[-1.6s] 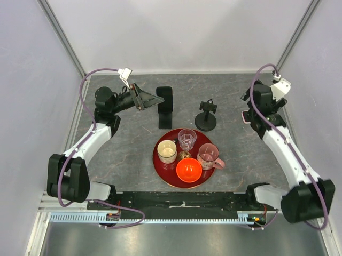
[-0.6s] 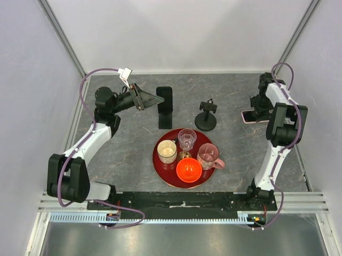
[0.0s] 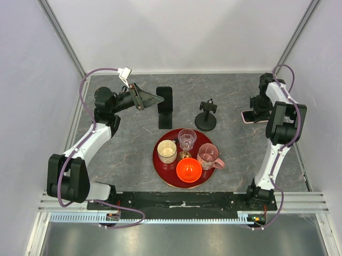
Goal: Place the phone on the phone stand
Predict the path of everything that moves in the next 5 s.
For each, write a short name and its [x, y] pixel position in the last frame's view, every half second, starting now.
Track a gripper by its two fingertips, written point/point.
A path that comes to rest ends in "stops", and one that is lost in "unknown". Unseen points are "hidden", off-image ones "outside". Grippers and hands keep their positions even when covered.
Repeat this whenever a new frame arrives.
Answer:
phone in pink case: [254, 116] [254, 116] [254, 116] [255, 116] [257, 113] [236, 90] [196, 107] [181, 116] [181, 114] [178, 115] [179, 119]
robot's left gripper: [162, 98]/[163, 98] [162, 98]/[163, 98] [162, 98]/[163, 98] [162, 98]/[163, 98] [162, 98]/[163, 98] [169, 103]/[170, 104] [169, 100]/[171, 108] [167, 99]/[171, 106] [172, 104]/[175, 110] [175, 109]/[175, 109] [176, 111]/[176, 111]
robot's right gripper: [252, 109]/[256, 123] [251, 111]/[255, 125] [252, 112]/[255, 123] [252, 113]/[256, 123] [255, 107]/[264, 117] [225, 94]/[239, 94] [183, 121]/[196, 113] [172, 123]/[188, 118] [170, 122]/[187, 118] [166, 123]/[187, 117] [185, 124]/[203, 113]

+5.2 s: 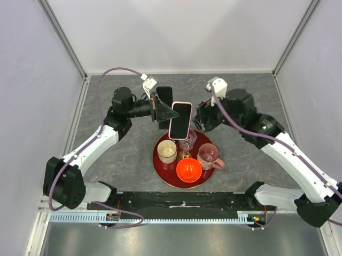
phone in pink case: [181, 121] [188, 140] [188, 140] [187, 132] [194, 118] [191, 121] [192, 122] [193, 122] [195, 121] [228, 115] [247, 114]
robot's left gripper: [179, 114]/[179, 114] [188, 134]/[188, 134] [188, 134]/[188, 134] [187, 122]/[187, 132] [188, 121]/[188, 126] [187, 126]/[187, 126] [187, 127]/[187, 127] [187, 126]/[187, 126] [188, 129]/[188, 129] [185, 107]/[190, 112] [197, 107]/[202, 110]
robot's right gripper: [193, 119]/[207, 109] [197, 131]/[200, 121] [193, 132]/[193, 128] [192, 122]/[193, 121] [203, 108]/[203, 108] [197, 115]/[200, 109] [196, 124]/[198, 117] [197, 124]/[198, 117] [196, 121]/[196, 120] [236, 106]/[238, 106] [249, 113]/[251, 113]

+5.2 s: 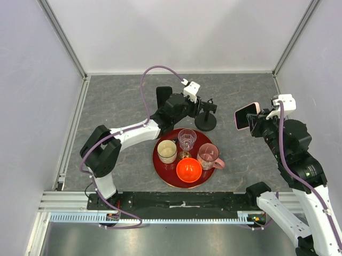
phone in pink case: [247, 116] [233, 116] [222, 110] [222, 97] [221, 101] [219, 102] [218, 102] [215, 104] [216, 101] [215, 101] [213, 105]
robot's left gripper: [198, 102]/[203, 105] [202, 102]/[204, 103] [201, 103]/[201, 104] [201, 104]/[202, 107] [193, 104]/[196, 109] [198, 106]/[201, 110] [199, 104]/[201, 107] stops
robot's right gripper: [249, 114]/[251, 113] [234, 115]/[236, 114] [223, 107]/[225, 106] [225, 94]/[227, 93] [223, 98]/[225, 98] [222, 98]/[224, 98] [222, 99]/[224, 98] [217, 100]/[219, 100] [218, 98]/[220, 98] [217, 97]/[219, 97] [215, 102]/[217, 101]

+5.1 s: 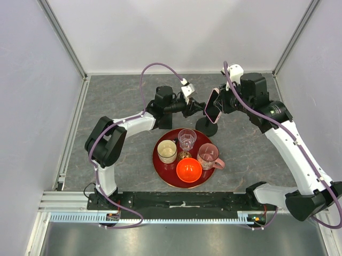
phone in pink case: [213, 106] [212, 106] [212, 108] [208, 110] [201, 113] [198, 113] [197, 112] [199, 111] [202, 111] [198, 111] [193, 108]
black round-base phone stand: [206, 121] [206, 121] [206, 121] [206, 121] [207, 122] [207, 122] [207, 123] [207, 122] [207, 121] [203, 119] [199, 117]
robot's left gripper: [202, 106]/[203, 108] [201, 105]/[203, 109] [201, 104]/[203, 107] [202, 105]/[203, 106] [203, 105]/[203, 105] [203, 107]/[203, 107] [204, 108]/[204, 108] [204, 106]/[204, 106] [199, 104]/[199, 104] [197, 105]/[197, 105] [187, 101]/[187, 101]
robot's right gripper: [215, 102]/[217, 101] [214, 103]/[216, 102] [214, 104]/[216, 103] [212, 105]/[214, 104] [204, 114]/[205, 112] [199, 111]/[199, 109] [198, 110]/[198, 109] [200, 109]/[200, 108] [203, 107]/[204, 106] [208, 109]/[210, 108] [197, 102]/[199, 101]

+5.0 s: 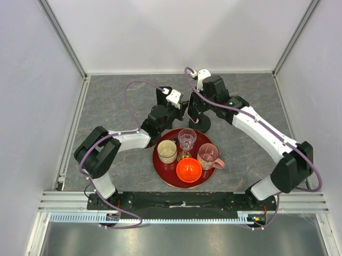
phone in pink case: [193, 108] [193, 107] [193, 108] [197, 107] [214, 97] [216, 98] [224, 99] [235, 100] [235, 101] [234, 101] [231, 100]
black round-base phone stand: [199, 117] [199, 116] [198, 116] [200, 115] [215, 108] [216, 108] [221, 109] [227, 110] stops
robot's left gripper: [187, 102]/[187, 102] [186, 102]/[186, 102] [185, 103]/[185, 103] [183, 103]/[186, 104] [171, 104]/[177, 106] [169, 106]/[175, 108] [169, 88]/[175, 90] [169, 93]/[174, 95] [168, 100]/[173, 102] stops
robot's right gripper: [198, 103]/[199, 102] [196, 102]/[198, 101] [196, 103]/[198, 102] [196, 103]/[198, 102] [215, 92]/[217, 91] [219, 94]/[229, 92] [225, 98]/[238, 97] [242, 98]/[257, 98] [237, 94]/[258, 94] [229, 95]/[249, 95] [230, 94]/[245, 95]

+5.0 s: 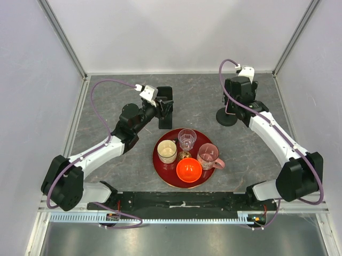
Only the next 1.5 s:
phone in pink case: [234, 100] [212, 98] hidden hidden
black round-base phone stand: [227, 110] [208, 108] [196, 105] [193, 105]
robot's left gripper: [168, 98]/[173, 100] [162, 97]/[168, 99] [158, 96]/[163, 98] [149, 95]/[155, 96]
robot's right gripper: [230, 94]/[246, 95] [208, 91]/[223, 91] [191, 87]/[207, 88] [186, 82]/[205, 83]

